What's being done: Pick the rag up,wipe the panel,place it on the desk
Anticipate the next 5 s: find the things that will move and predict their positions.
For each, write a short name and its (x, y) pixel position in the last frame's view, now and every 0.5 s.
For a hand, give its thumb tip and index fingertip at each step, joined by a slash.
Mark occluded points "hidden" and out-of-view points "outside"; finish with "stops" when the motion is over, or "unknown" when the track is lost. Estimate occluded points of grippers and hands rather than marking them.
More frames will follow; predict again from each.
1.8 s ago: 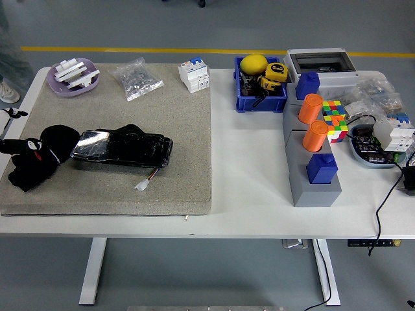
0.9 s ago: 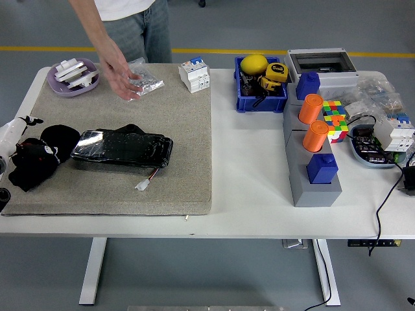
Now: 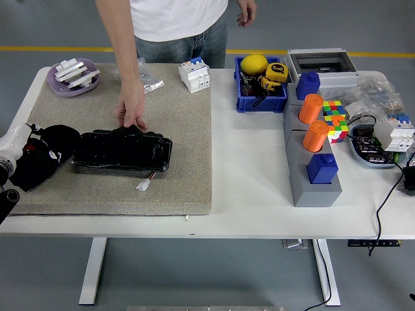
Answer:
black rag with red trim: (42, 157) (39, 157) (38, 154) (46, 139) (65, 143) (93, 146) (127, 155) (148, 163) (146, 161) (118, 150) (87, 143)
left robot hand: (59, 157)/(45, 133) (54, 156)/(40, 134) (50, 151)/(37, 130) (58, 136)/(46, 112) (76, 140)/(65, 117) (105, 144)/(94, 120) (139, 155)/(132, 129) (161, 164)/(156, 137) (159, 162)/(152, 136) (130, 150)/(121, 126) (99, 141)/(88, 118)
human hand on the right: (244, 21)/(244, 27) (240, 24)/(240, 29) (237, 26)/(236, 30) (236, 26)/(235, 30) stops

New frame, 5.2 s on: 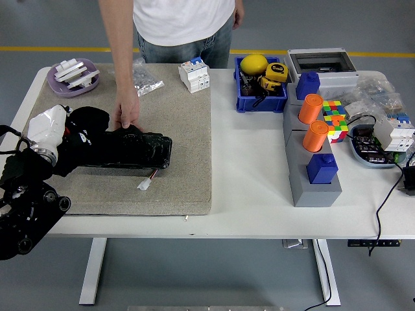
black rag with red trim: (77, 141) (68, 141) (87, 142) (131, 152) (152, 161) (131, 151) (100, 143) (70, 141) (67, 144) (98, 143) (129, 150)
left robot hand: (88, 138)/(77, 115) (78, 138)/(66, 115) (97, 139)/(86, 116) (142, 152)/(134, 127) (163, 162)/(158, 135) (143, 152)/(134, 126) (111, 143)/(101, 119) (80, 139)/(68, 116) (78, 142)/(65, 119) (110, 143)/(99, 117) (140, 150)/(133, 124)

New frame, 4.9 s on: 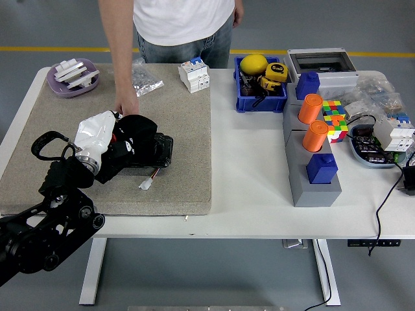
black rag with red trim: (123, 148) (154, 161) (139, 155) (110, 147) (83, 144) (56, 144) (34, 150) (37, 157) stops
left robot hand: (134, 147)/(126, 122) (164, 163)/(160, 135) (149, 156)/(143, 130) (121, 147)/(111, 123) (95, 143)/(82, 119) (66, 142)/(53, 119) (44, 148)/(29, 125) (49, 154)/(36, 133) (49, 149)/(34, 131) (50, 146)/(32, 127) (47, 133)/(30, 119)
human hand on the left: (127, 128)/(145, 130) (128, 128)/(144, 131) (127, 128)/(144, 131) (127, 128)/(145, 132) (126, 128)/(144, 131) (127, 108)/(143, 113) (124, 12)/(136, 26) (30, 34)/(23, 40) outside outside outside
human hand on the right: (234, 23)/(233, 28) (233, 23)/(233, 28) (233, 22)/(232, 27) (233, 21)/(232, 27) (232, 20)/(231, 25) (222, 21)/(223, 26) (209, 38)/(216, 45) outside outside outside outside

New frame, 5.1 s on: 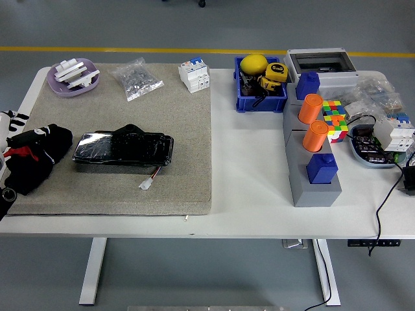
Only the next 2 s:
left robot hand: (47, 130)/(29, 117) (26, 94)/(9, 92) (9, 73)/(23, 72) (3, 60)/(23, 60) (14, 63)/(30, 62)

